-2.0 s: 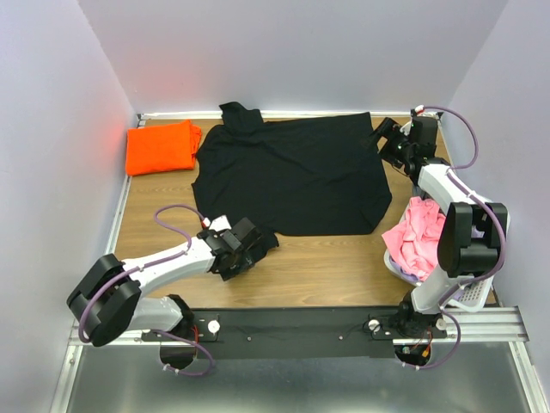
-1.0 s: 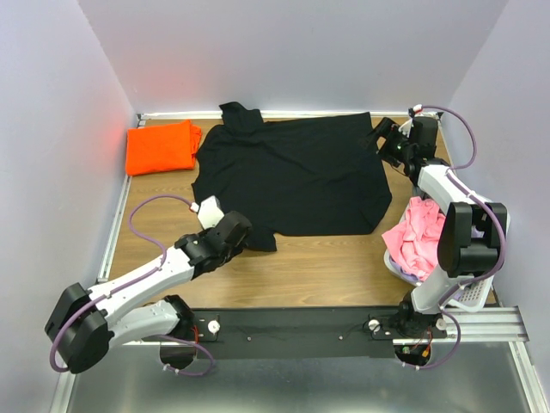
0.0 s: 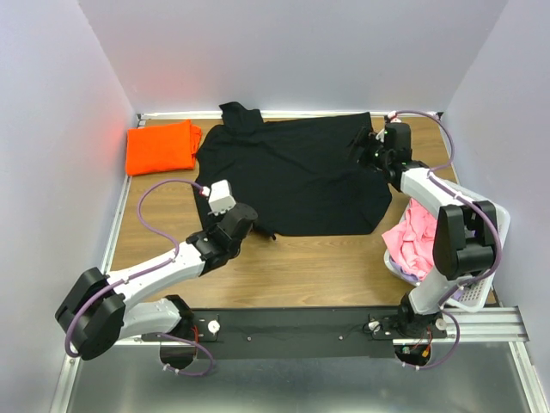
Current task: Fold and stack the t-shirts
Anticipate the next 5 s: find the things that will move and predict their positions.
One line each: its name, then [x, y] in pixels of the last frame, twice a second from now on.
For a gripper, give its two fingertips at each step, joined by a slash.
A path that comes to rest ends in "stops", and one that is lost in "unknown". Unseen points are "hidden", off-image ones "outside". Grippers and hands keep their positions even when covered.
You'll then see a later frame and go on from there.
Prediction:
robot's left gripper: [239, 216]/[239, 216] [238, 203]/[238, 203] [235, 202]/[235, 202] [234, 202]/[234, 202] [232, 201]/[232, 201] [226, 198]/[226, 198] [220, 198]/[220, 198] [218, 200]/[218, 200] [228, 197]/[228, 197] [230, 174]/[230, 174] [232, 152]/[232, 152]
robot's right gripper: [341, 152]/[362, 162] [346, 195]/[368, 201] [355, 209]/[373, 213] [361, 210]/[371, 213] [367, 212]/[368, 212] [375, 206]/[375, 206] [386, 201]/[386, 201] [393, 206]/[393, 206] [385, 201]/[385, 201] [382, 175]/[382, 175] [391, 172]/[391, 172]

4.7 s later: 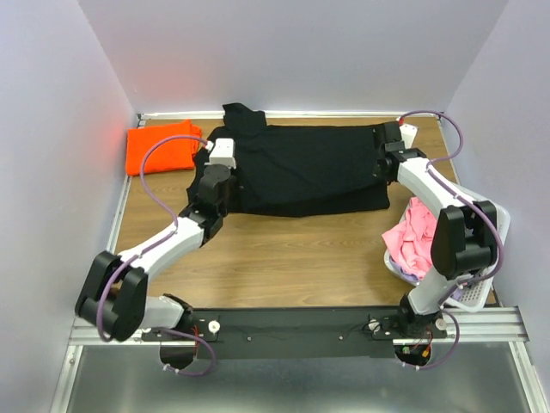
robot's left gripper: [233, 167]/[233, 167] [233, 147]/[233, 147] [230, 145]/[230, 145] [219, 145]/[237, 143] [226, 177]/[243, 174] [229, 184]/[246, 180] stops
robot's right gripper: [387, 174]/[387, 174] [390, 171]/[390, 171] [388, 163]/[389, 163] [372, 145]/[397, 154] [299, 157]/[324, 157] [265, 166]/[286, 160] [254, 166]/[273, 159] [253, 155]/[273, 149] [259, 151]/[280, 147] [254, 153]/[276, 146] [256, 164]/[277, 156]

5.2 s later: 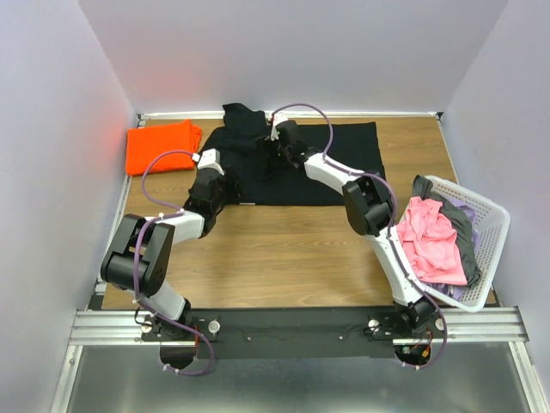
black t-shirt: [290, 163] [290, 163] [290, 163] [290, 164] [290, 170] [290, 175] [290, 181] [292, 184] [293, 186] [292, 191] [290, 197]
robot's left gripper: [228, 185]/[244, 181] [229, 180]/[245, 176] [247, 178]/[264, 176] [249, 183]/[265, 182] [248, 191]/[264, 190] [250, 201]/[266, 199] [250, 210]/[266, 207] [251, 188]/[270, 185] [249, 196]/[267, 194] [247, 203]/[264, 200] [249, 213]/[266, 208]
robot's right gripper: [257, 159]/[279, 152] [260, 156]/[282, 150] [275, 149]/[300, 143] [302, 184]/[327, 182] [308, 191]/[333, 192] [310, 197]/[335, 200] [311, 208]/[336, 211] [313, 213]/[339, 214] [311, 206]/[337, 208] [311, 212]/[336, 214] [303, 222]/[329, 223]

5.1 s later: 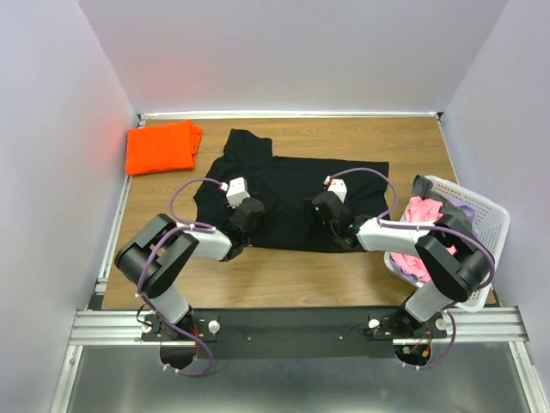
robot's left gripper: [249, 214]/[266, 209] [244, 219]/[263, 214] [224, 138]/[245, 133] [227, 119]/[246, 117] [216, 128]/[234, 126] [217, 127]/[235, 125] [218, 134]/[236, 132] [219, 138]/[236, 135] [231, 137]/[232, 137] [232, 137]/[232, 137] [231, 126]/[231, 126]
robot's right gripper: [303, 223]/[329, 224] [308, 229]/[334, 230] [327, 168]/[354, 176] [356, 150]/[379, 160] [365, 156]/[387, 167] [372, 157]/[390, 167] [376, 159]/[389, 167] [373, 159]/[386, 166] [371, 158]/[383, 165] [376, 161]/[378, 163] [377, 158]/[377, 158]

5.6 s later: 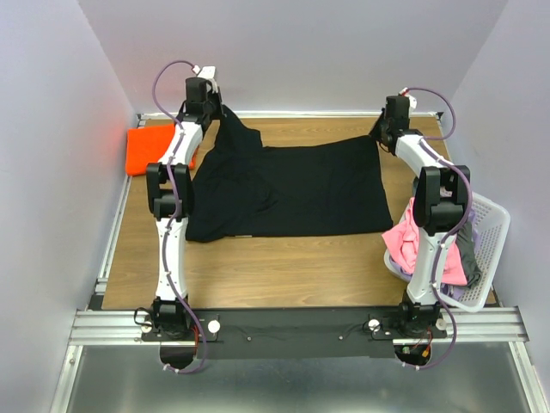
black t-shirt: [284, 186] [283, 186] [282, 190] [282, 197] [283, 201] [285, 203] [288, 206] [288, 205] [290, 202] stops
robot's left gripper: [221, 106]/[221, 106] [222, 107]/[222, 107] [220, 126]/[220, 126] [213, 148]/[213, 148] [210, 156]/[210, 156] [209, 164]/[209, 164] [195, 176]/[216, 172] [202, 178]/[223, 173] [198, 164]/[218, 158] [199, 158]/[219, 152] [193, 166]/[214, 159]
robot's right gripper: [374, 131]/[374, 131] [374, 144]/[374, 144] [382, 155]/[382, 155] [391, 167]/[391, 167] [395, 173]/[395, 173] [398, 179]/[398, 179] [386, 181]/[402, 192] [354, 178]/[371, 185] [344, 170]/[360, 176] [325, 160]/[342, 163] [264, 163]/[276, 161]

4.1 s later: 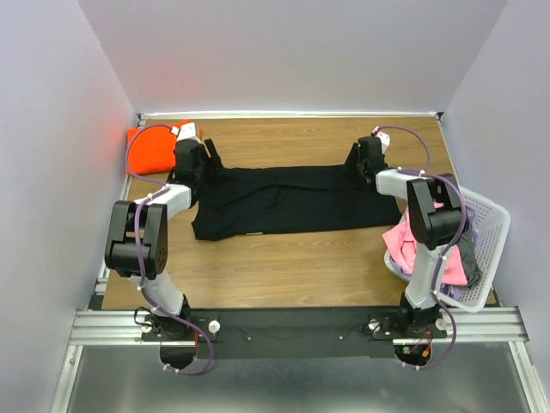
robot's left gripper: [200, 162]/[220, 156] [196, 160]/[217, 154] [193, 167]/[214, 160] [194, 168]/[215, 161] [194, 169]/[215, 162] [195, 169]/[216, 163] [197, 169]/[217, 163] [200, 174]/[220, 168] stops
robot's right gripper: [346, 165]/[361, 172] [299, 159]/[316, 160] [260, 168]/[270, 166] [250, 177]/[260, 173] [251, 183]/[256, 181] [254, 186]/[255, 185] [260, 197]/[263, 196] [261, 203]/[266, 198] [247, 188]/[258, 179] [246, 189]/[256, 181] [253, 193]/[253, 193]

